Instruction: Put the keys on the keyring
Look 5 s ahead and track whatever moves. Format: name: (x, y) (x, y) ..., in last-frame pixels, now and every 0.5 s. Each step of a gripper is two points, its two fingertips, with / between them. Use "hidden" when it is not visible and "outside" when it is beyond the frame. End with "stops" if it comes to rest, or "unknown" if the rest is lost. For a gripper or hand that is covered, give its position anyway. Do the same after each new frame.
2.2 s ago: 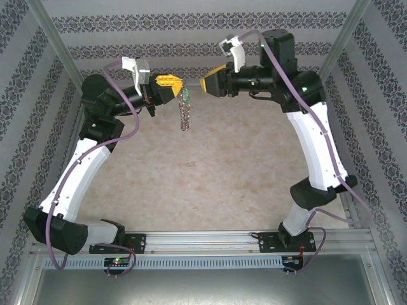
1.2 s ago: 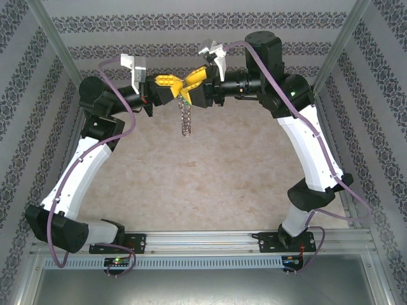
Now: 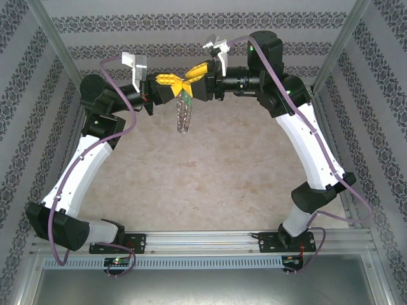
metal disc with keyrings: (184, 109) (186, 113) (187, 118) (188, 122) (188, 126) (187, 131) (190, 134) (191, 134) (190, 136) (192, 137) (193, 139)
key with green tag: (187, 98) (189, 104) (191, 109) (192, 114) (191, 118) (191, 122) (192, 124) (192, 124) (193, 127) stops
robot's left gripper: (182, 82)/(182, 82) (181, 81)/(181, 81) (177, 88)/(179, 93) (189, 102)/(191, 108) (186, 103)/(188, 110) (186, 106)/(187, 112) (187, 108)/(189, 113) (188, 109)/(189, 114) (188, 110)/(189, 116) (189, 113)/(190, 117) (188, 112)/(190, 119)
robot's right gripper: (184, 86)/(187, 77) (184, 83)/(184, 83) (191, 91)/(191, 91) (191, 102)/(191, 102) (192, 107)/(192, 106) (189, 112)/(189, 111) (190, 113)/(190, 112) (191, 114)/(191, 114) (191, 116)/(191, 115) (192, 117)/(192, 117) (193, 119)/(193, 119)

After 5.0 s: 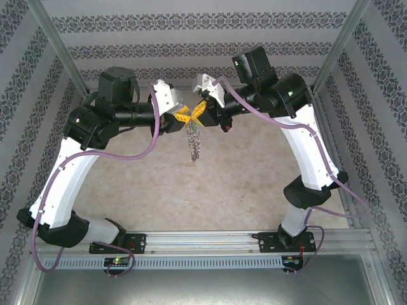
metal disc with keyrings: (193, 139) (192, 139) (193, 138) (194, 137) (194, 136) (192, 135) (191, 130) (191, 128) (190, 125) (188, 122) (187, 123)
key with green tag: (195, 128) (193, 130) (194, 129) (194, 128) (194, 127) (195, 125) (195, 122) (193, 118) (193, 115) stops
robot's left gripper: (188, 112)/(190, 119) (189, 116)/(190, 121) (190, 121)/(190, 121) (189, 120)/(189, 120) (189, 118)/(189, 118) (190, 116)/(190, 116) (189, 112)/(189, 112) (186, 106)/(186, 106) (186, 103)/(186, 103) (186, 101)/(186, 101) (185, 98)/(186, 104)
robot's right gripper: (193, 119)/(193, 118) (192, 120)/(192, 119) (193, 124)/(194, 115) (195, 123)/(196, 116) (199, 119)/(200, 113) (197, 116)/(198, 113) (192, 117)/(193, 115) (198, 112)/(200, 105) (193, 106)/(194, 99) (189, 102)/(190, 101) (190, 103)/(190, 102)

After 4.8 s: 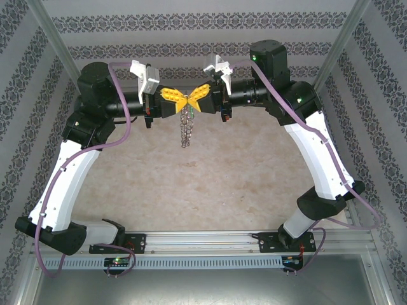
metal disc with keyrings: (186, 122) (188, 125) (185, 135) (188, 139) (188, 141) (187, 143) (184, 135) (185, 128) (188, 126) stops
key with green tag: (191, 112) (189, 114) (189, 126) (189, 130) (190, 132) (190, 134) (189, 126) (189, 117) (190, 115) stops
robot's left gripper: (186, 100)/(186, 100) (177, 101)/(180, 109) (181, 109)/(183, 117) (183, 113)/(184, 119) (184, 118)/(185, 123) (185, 124)/(185, 124) (184, 116)/(184, 116) (184, 102)/(184, 102) stops
robot's right gripper: (189, 102)/(189, 101) (187, 105)/(187, 105) (187, 119)/(187, 118) (186, 122)/(187, 121) (187, 125)/(187, 124) (188, 126)/(188, 126) (200, 124)/(202, 118) (200, 110)/(202, 101) (194, 109)/(194, 105) (192, 106)/(192, 105) (191, 105)/(191, 104)

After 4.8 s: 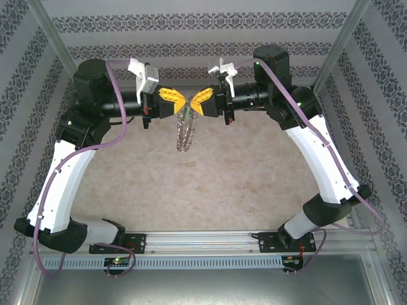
metal disc with keyrings: (186, 125) (186, 124) (185, 123) (186, 122) (186, 119) (184, 119) (186, 120) (182, 120) (180, 120) (179, 120) (180, 125)
key with green tag: (189, 114) (189, 112) (189, 111) (188, 113) (188, 112) (187, 112) (188, 113) (186, 111) (184, 105) (187, 101) (189, 106)
robot's left gripper: (184, 101)/(184, 101) (184, 99)/(184, 99) (183, 98)/(183, 98) (183, 97)/(183, 97) (182, 97)/(182, 97) (182, 98)/(182, 98) (182, 97)/(182, 97) (183, 96)/(183, 96) (181, 95)/(181, 95) (180, 94)/(180, 94) (180, 98)/(181, 99)
robot's right gripper: (192, 106)/(192, 105) (191, 107)/(191, 106) (187, 102)/(187, 102) (188, 100)/(188, 100) (193, 96)/(193, 95) (192, 112)/(195, 103) (189, 112)/(193, 100) (185, 115)/(188, 107) (182, 111)/(182, 110) (188, 111)/(188, 110) (194, 100)/(195, 100)

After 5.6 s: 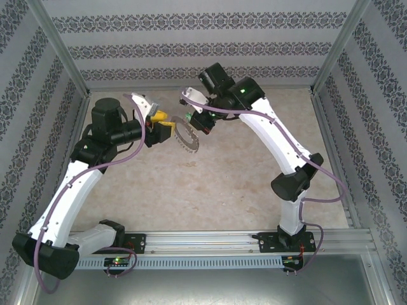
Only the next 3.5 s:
metal disc with keyrings: (184, 134) (192, 136) (190, 134) (196, 142) stops
key with green tag: (189, 118) (193, 125) (199, 141) (204, 155) (200, 160) stops
robot's left gripper: (167, 116)/(175, 124) (152, 127)/(162, 132) (155, 127)/(165, 131) (153, 126)/(173, 133) (135, 129)/(157, 133) (118, 144)/(141, 145) (115, 142)/(138, 141) (122, 143)/(143, 143)
robot's right gripper: (194, 124)/(194, 123) (193, 130)/(193, 129) (197, 145)/(197, 145) (201, 159)/(205, 158) (214, 137)/(234, 130) (258, 130)/(279, 131) (268, 136)/(289, 138) (263, 137)/(284, 138)

